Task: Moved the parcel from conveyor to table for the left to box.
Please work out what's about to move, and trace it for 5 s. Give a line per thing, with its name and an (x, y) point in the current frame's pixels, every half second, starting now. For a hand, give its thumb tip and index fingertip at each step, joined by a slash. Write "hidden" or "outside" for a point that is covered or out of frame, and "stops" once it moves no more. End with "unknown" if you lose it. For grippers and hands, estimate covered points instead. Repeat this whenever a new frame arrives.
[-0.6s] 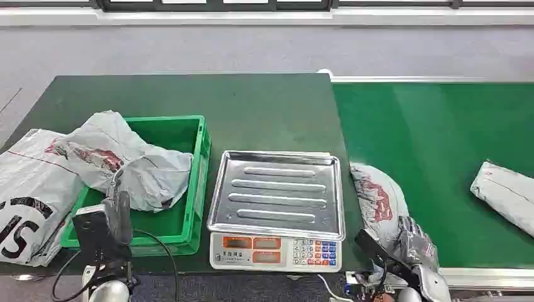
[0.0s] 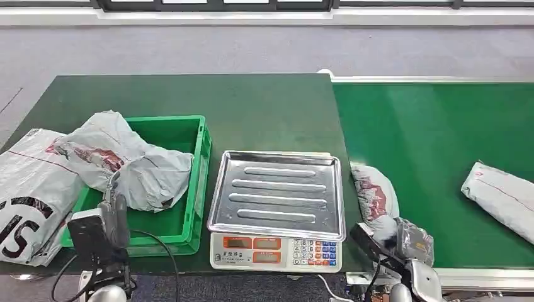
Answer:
crumpled grey parcel with red print: (375, 209) (396, 201) (417, 193) (437, 185) (352, 148) (277, 171) (265, 181) (271, 194) (273, 202) (278, 207) (283, 211)
long white parcel with red logo: (527, 214) (521, 214) (514, 214) (507, 214) (499, 215) (489, 216) (482, 216) (473, 217) (465, 217) (459, 217) (451, 217)
left robot hand: (120, 196)/(114, 175) (119, 199)/(114, 177) (117, 203)/(114, 180) (116, 206)/(113, 182) (127, 198)/(126, 174) (130, 194)/(130, 169) (128, 200)/(127, 175) (137, 207)/(142, 181) (157, 209)/(160, 184) (187, 212)/(186, 182) (199, 212)/(199, 175)
right robot hand: (372, 229)/(392, 219) (398, 216)/(421, 195) (424, 203)/(451, 170) (450, 190)/(480, 145) (378, 145)/(389, 92) (300, 156)/(291, 113) (281, 159)/(282, 104) (287, 185)/(294, 115) (297, 203)/(304, 128) (304, 221)/(310, 150) (330, 236)/(325, 179)

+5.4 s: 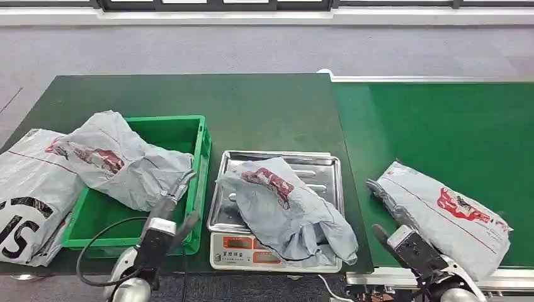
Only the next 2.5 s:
crumpled grey parcel with red print: (286, 212) (291, 213) (307, 221) (315, 232) (292, 221) (196, 181)
long white parcel with red logo: (445, 217) (434, 214) (426, 212) (422, 212) stops
left robot hand: (196, 214)/(194, 173) (248, 224)/(240, 174) (285, 225)/(281, 167) (291, 211)/(294, 186) (263, 196)/(266, 179) (174, 159)/(170, 133)
right robot hand: (375, 227)/(367, 182) (421, 229)/(436, 147) (398, 221)/(479, 155) (396, 200)/(486, 146) (400, 203)/(491, 149) (403, 219)/(495, 169)

